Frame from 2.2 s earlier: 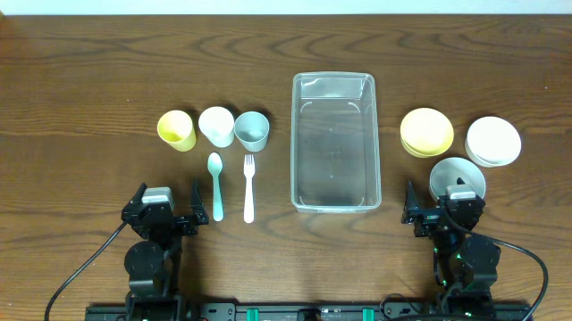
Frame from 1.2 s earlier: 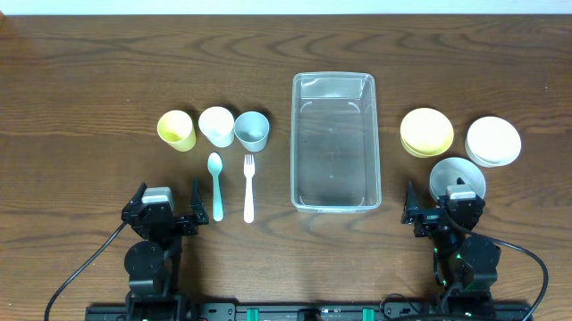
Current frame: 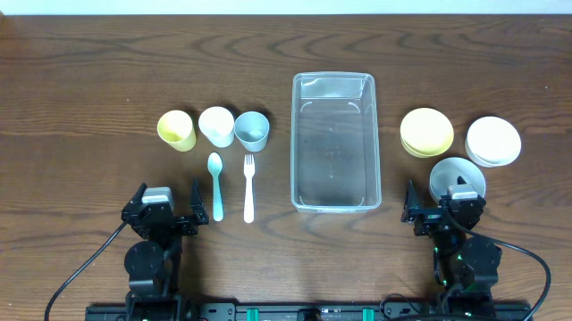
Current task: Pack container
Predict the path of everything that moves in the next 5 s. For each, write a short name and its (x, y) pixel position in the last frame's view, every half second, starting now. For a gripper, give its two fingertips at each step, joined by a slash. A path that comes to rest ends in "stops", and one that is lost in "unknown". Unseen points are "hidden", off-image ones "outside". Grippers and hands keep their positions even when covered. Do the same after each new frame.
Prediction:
grey-blue bowl: (457, 183) (457, 183) (457, 183) (457, 183) (457, 183) (455, 184) (450, 187) (441, 189) (441, 183) (422, 164) (386, 141)
robot's right gripper: (408, 181)/(456, 178) (401, 179)/(448, 172) (408, 134)/(458, 133) (435, 146)/(483, 163) (460, 176)/(498, 204) (452, 197)/(479, 221) (456, 206)/(466, 217) (460, 209)/(461, 210) (462, 202)/(463, 203) (478, 169)/(478, 169) (429, 117)/(430, 117)

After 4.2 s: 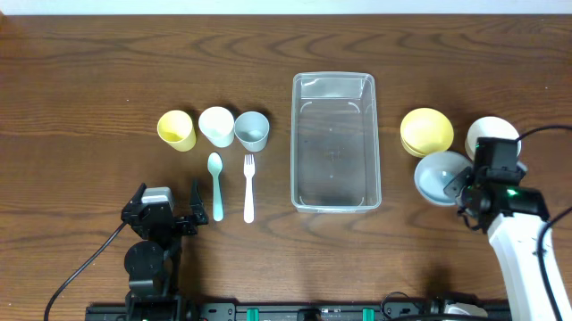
grey-blue bowl: (443, 178) (407, 155) (371, 132) (339, 113) (325, 113) (325, 111) (327, 113) (328, 118) stops
robot's right gripper: (469, 192)/(470, 192) (462, 144)/(462, 144) (400, 112)/(400, 113) (352, 114)/(352, 114) (343, 118)/(343, 118) (351, 117)/(351, 117) (352, 118)/(352, 118) (334, 121)/(357, 127) (325, 84)/(362, 90) (395, 105)/(430, 122) (411, 146)/(438, 168)

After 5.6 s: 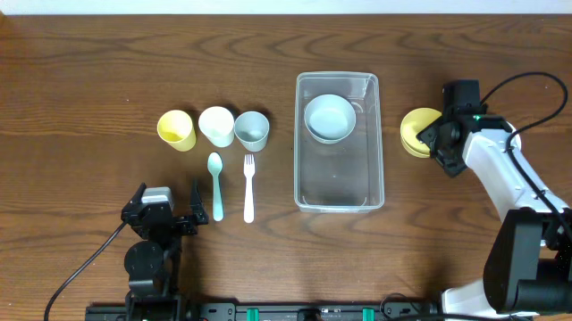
yellow bowl: (426, 133) (426, 133) (426, 120) (426, 107) (426, 95) (367, 92) (332, 101) (328, 112) (331, 117) stops
robot's right gripper: (430, 142)/(449, 163) (434, 155)/(440, 162) (437, 158)/(437, 158) (439, 147)/(439, 148) (446, 108)/(447, 108) (388, 94)/(389, 94) (350, 112)/(351, 112) (348, 117)/(349, 117) (339, 112)/(360, 121) (360, 78)/(393, 91) (486, 121)/(513, 154)

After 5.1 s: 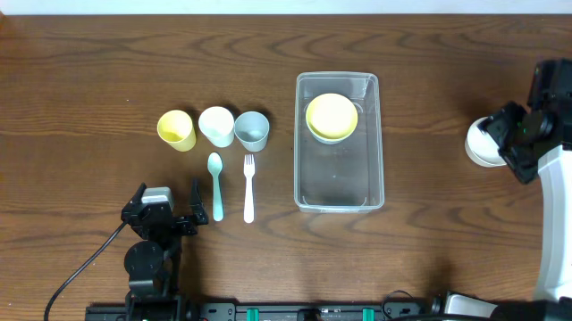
white bowl: (492, 142) (492, 142) (492, 143) (486, 145) (472, 143) (463, 110) (425, 87) (352, 92) (343, 98) (333, 111) (333, 116)
robot's right gripper: (491, 127)/(517, 161) (497, 146)/(515, 178) (497, 151)/(511, 177) (492, 164)/(499, 176) (487, 166)/(487, 166) (474, 126)/(474, 126) (420, 90)/(420, 90) (363, 98)/(363, 98) (359, 109)/(359, 109) (351, 109)/(361, 113) (344, 100)/(358, 106)

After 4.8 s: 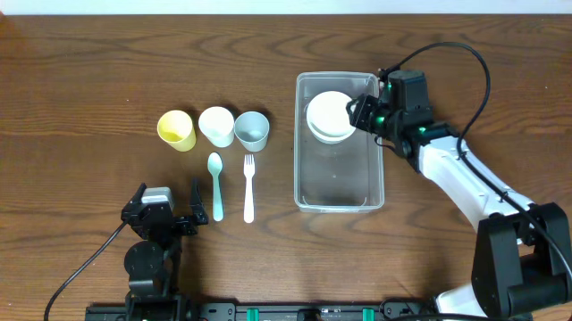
robot's left gripper: (146, 185)/(192, 181) (146, 185)/(192, 181) (146, 184)/(192, 180) (153, 182)/(199, 181) (141, 144)/(192, 143) (163, 129)/(207, 126) (160, 131)/(202, 126) (161, 127)/(196, 122) (155, 134)/(189, 127) (143, 137)/(174, 125) (156, 140)/(170, 134)
robot's right gripper: (345, 109)/(356, 113) (445, 82)/(462, 96) (500, 112)/(528, 150) (496, 120)/(524, 158) stops

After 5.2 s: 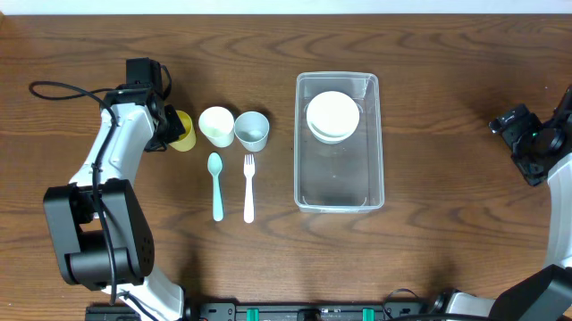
yellow cup: (177, 130) (177, 130) (175, 110) (214, 115) (278, 143) (309, 145) (312, 140) (311, 148) (311, 151) stops
robot's left gripper: (160, 138)/(166, 135) (162, 135)/(163, 135) (147, 104)/(148, 103) (200, 125)/(201, 125) (268, 138)/(269, 138) (297, 134)/(298, 134) (296, 130)/(297, 130) (297, 137)/(299, 138) (293, 132)/(306, 138) (249, 102)/(272, 110) (181, 106)/(204, 102)

